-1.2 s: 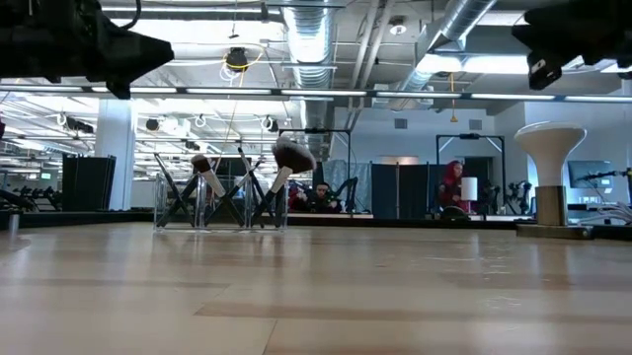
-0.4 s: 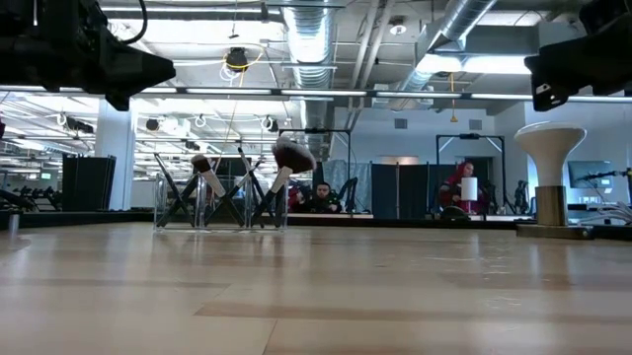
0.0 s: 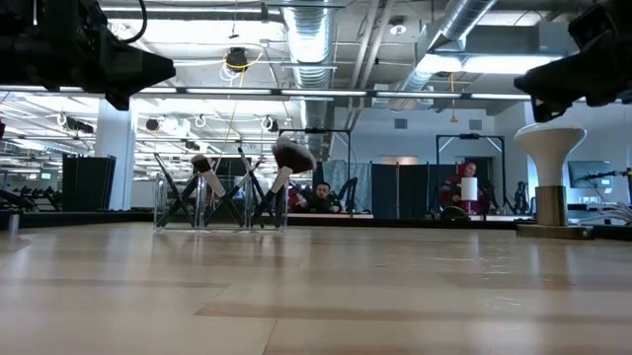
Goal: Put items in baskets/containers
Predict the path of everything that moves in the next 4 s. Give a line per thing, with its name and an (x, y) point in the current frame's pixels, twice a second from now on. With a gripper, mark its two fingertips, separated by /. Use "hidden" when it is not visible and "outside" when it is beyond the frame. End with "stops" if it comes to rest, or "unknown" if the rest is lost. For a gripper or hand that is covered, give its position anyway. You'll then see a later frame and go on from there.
robot's right gripper: (525, 75)/(515, 82) (525, 88)/(515, 94) stops

